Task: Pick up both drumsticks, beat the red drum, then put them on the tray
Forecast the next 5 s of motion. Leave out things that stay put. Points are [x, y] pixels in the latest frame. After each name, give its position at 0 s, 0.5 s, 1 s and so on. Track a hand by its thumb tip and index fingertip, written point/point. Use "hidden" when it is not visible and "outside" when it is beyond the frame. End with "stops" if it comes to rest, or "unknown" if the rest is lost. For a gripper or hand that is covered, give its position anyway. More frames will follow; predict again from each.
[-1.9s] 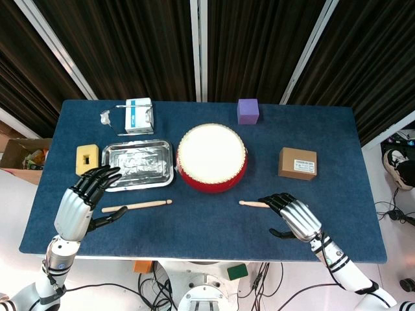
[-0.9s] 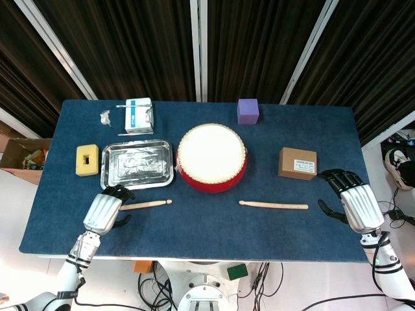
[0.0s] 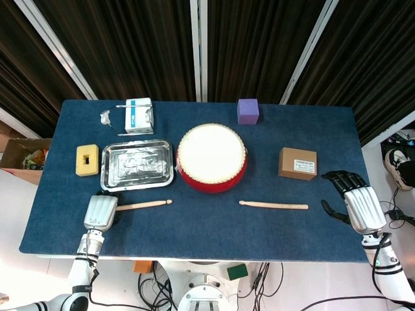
wooden drumstick: [137, 206] [136, 204] [136, 204] [137, 205] [137, 207] [139, 209] [143, 210] [142, 210] [139, 207] [138, 195] [154, 169]
wooden drumstick: [274, 205] [274, 205] [274, 205] [274, 205] [274, 205] [274, 205] [274, 205] [272, 205] [270, 202] [273, 184] [269, 158]
left robot hand: [117, 214]/[117, 198] [116, 213]/[117, 198] [117, 213]/[119, 198] [117, 213]/[120, 198] [118, 212]/[121, 200] [122, 211]/[123, 203] [125, 212]/[127, 203] [124, 212]/[126, 203] [121, 209]/[123, 200] [119, 198]/[121, 189] [131, 172]/[135, 160]
right robot hand: [322, 201]/[321, 176] [324, 201]/[324, 176] [325, 201]/[325, 176] [326, 202]/[327, 176] [322, 206]/[321, 183] [307, 212]/[305, 193] [296, 212]/[294, 196] [291, 210]/[289, 196] [289, 207]/[287, 193] [295, 188]/[294, 176] [290, 162]/[289, 149]

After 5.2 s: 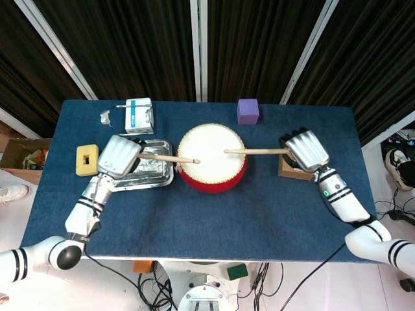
wooden drumstick: [162, 157] [181, 157] [171, 146] [174, 153] [174, 152] [161, 156] [139, 161] [138, 169] [139, 178] stops
wooden drumstick: [263, 152] [256, 137] [259, 150] [256, 135] [253, 143] [258, 136] [266, 140] [262, 150] [240, 156] [209, 156] [197, 153]
left robot hand: [139, 159]/[143, 146] [162, 159]/[167, 147] [150, 151]/[153, 137] [158, 155]/[162, 143] [155, 155]/[160, 141] [144, 160]/[148, 147] [123, 167]/[126, 154] [123, 171]/[125, 156] [121, 171]/[123, 146] [152, 175]/[160, 151] [180, 171]/[190, 148]
right robot hand: [284, 155]/[281, 141] [283, 144]/[276, 127] [281, 154]/[273, 139] [283, 142]/[276, 124] [276, 148]/[268, 131] [281, 142]/[275, 125] [288, 145]/[284, 130] [283, 153]/[278, 140] [264, 158]/[255, 144] [234, 157]/[223, 141] [221, 155]/[210, 139]

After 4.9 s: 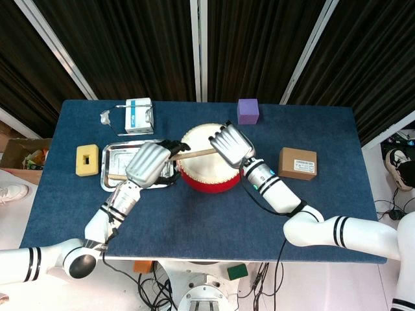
wooden drumstick: [198, 154] [196, 153] [193, 155] [192, 155] [192, 155] [192, 154] [192, 154] [191, 154] [184, 152] [145, 146] [117, 156]
left robot hand: [179, 173]/[189, 149] [184, 165]/[193, 142] [187, 165]/[195, 145] [188, 163]/[195, 147] [187, 161]/[192, 150] [187, 160]/[191, 150] [187, 159]/[190, 149] [186, 159]/[189, 149] [182, 157]/[184, 148] [140, 152]/[140, 143] [114, 161]/[114, 152]
right robot hand: [221, 155]/[210, 139] [219, 155]/[207, 139] [214, 156]/[202, 141] [213, 157]/[202, 141] [213, 157]/[201, 141] [213, 156]/[201, 140] [214, 157]/[202, 139] [216, 159]/[202, 137] [224, 157]/[207, 126] [273, 156]/[259, 124] [297, 165]/[290, 132]

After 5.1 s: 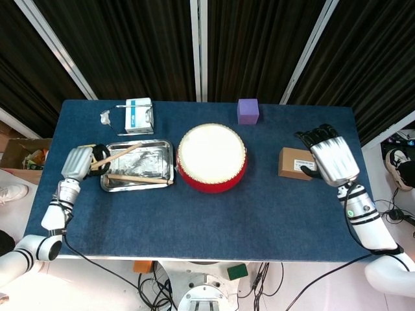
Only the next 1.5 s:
wooden drumstick: [112, 158] [131, 167] stops
left robot hand: [109, 163]/[108, 154] [127, 170]/[129, 162] [112, 176]/[109, 143] [69, 199]/[62, 167]
right robot hand: [302, 167]/[296, 134] [306, 170]/[301, 136] [314, 174]/[311, 141] [326, 192]/[329, 154]

